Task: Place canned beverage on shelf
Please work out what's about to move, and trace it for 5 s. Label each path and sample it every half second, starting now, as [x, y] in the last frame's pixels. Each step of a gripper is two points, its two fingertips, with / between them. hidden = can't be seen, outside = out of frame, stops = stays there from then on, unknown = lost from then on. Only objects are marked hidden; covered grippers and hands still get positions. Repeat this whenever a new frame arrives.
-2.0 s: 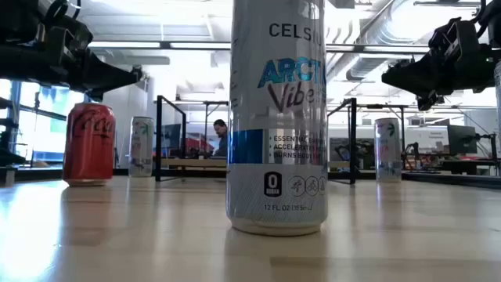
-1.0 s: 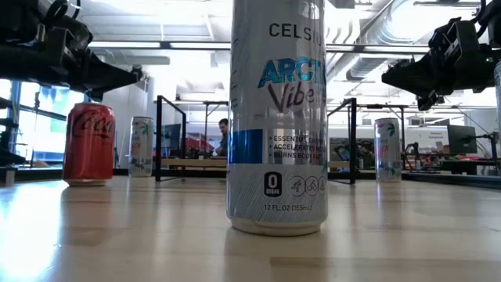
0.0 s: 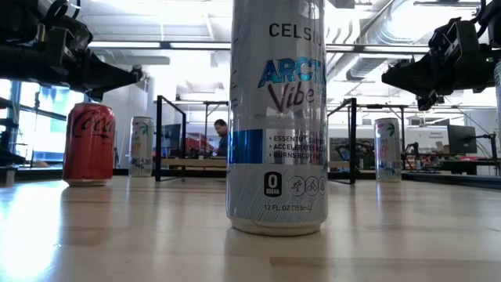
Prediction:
robot's left gripper: [138, 80]/[138, 80] [138, 80]/[138, 80] [139, 71]/[138, 70] [138, 48]/[138, 47] [176, 13]/[176, 13] [218, 57]/[218, 57] [241, 84]/[242, 83] [259, 103]/[270, 95] [260, 126]/[272, 122] [259, 128]/[267, 125] [244, 110]/[248, 108]

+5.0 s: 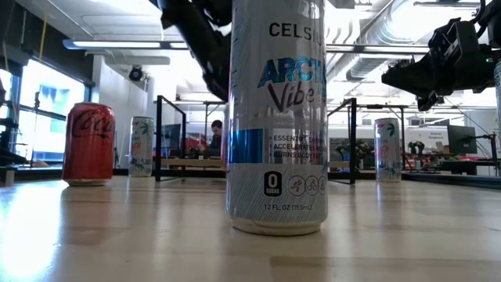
pink and white Spindrift can: [239, 134] [225, 107] [220, 122] [213, 134] [207, 135] stops
robot's left gripper: [244, 110]/[248, 108] [228, 86]/[227, 84] [223, 103]/[223, 102] [219, 115]/[218, 115] [215, 109]/[214, 109] [213, 118]/[212, 116] [213, 119]/[213, 117] [213, 119]/[214, 118] [211, 120]/[212, 118] [210, 119]/[211, 119] [207, 114]/[212, 113]

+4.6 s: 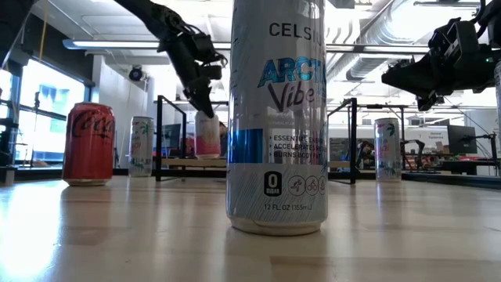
robot's left gripper: [209, 117]/[212, 116] [208, 113]/[214, 113] [217, 94]/[222, 95] [236, 109]/[236, 109] [226, 116]/[226, 116] [226, 127]/[226, 127] [225, 126]/[225, 126] [223, 109]/[223, 109] [185, 50]/[185, 50] outside outside

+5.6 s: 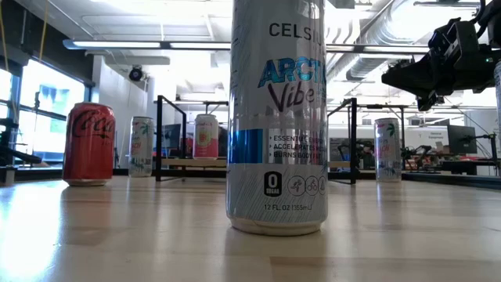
robot's left gripper: outside outside outside outside outside outside outside outside outside outside [53, 58]/[12, 49]

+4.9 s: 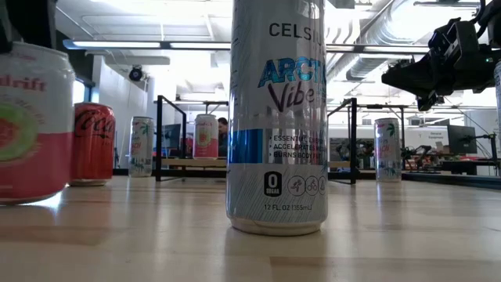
pink and white Spindrift can: [17, 124] [82, 86] [169, 83] [197, 103] [201, 123] [200, 132] stops
robot's left gripper: [51, 60]/[11, 52] [109, 31]/[86, 17] [191, 52]/[182, 46] [205, 78]/[200, 76] [203, 100]/[199, 99] [203, 109]/[198, 109] [200, 110]/[196, 110] [199, 111]/[195, 111] [200, 108]/[196, 110] [207, 94]/[204, 95] [203, 90]/[209, 90]

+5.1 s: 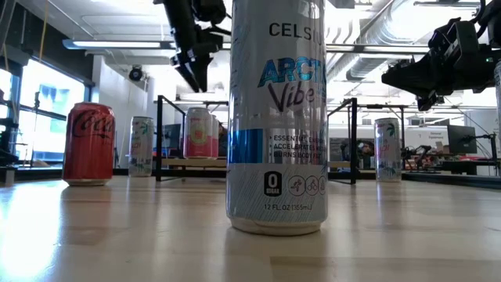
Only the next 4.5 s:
pink and white Spindrift can: [198, 133] [198, 133] [200, 133] [205, 133] [210, 134] [209, 134] [207, 134] [205, 134] stops
robot's left gripper: [197, 92]/[204, 92] [201, 99]/[202, 99] [208, 111]/[208, 111] [212, 107]/[212, 107] [223, 101]/[223, 101] [226, 114]/[226, 114] [222, 113]/[222, 113] [216, 113]/[216, 113] [224, 89]/[224, 89] [225, 81]/[225, 81]

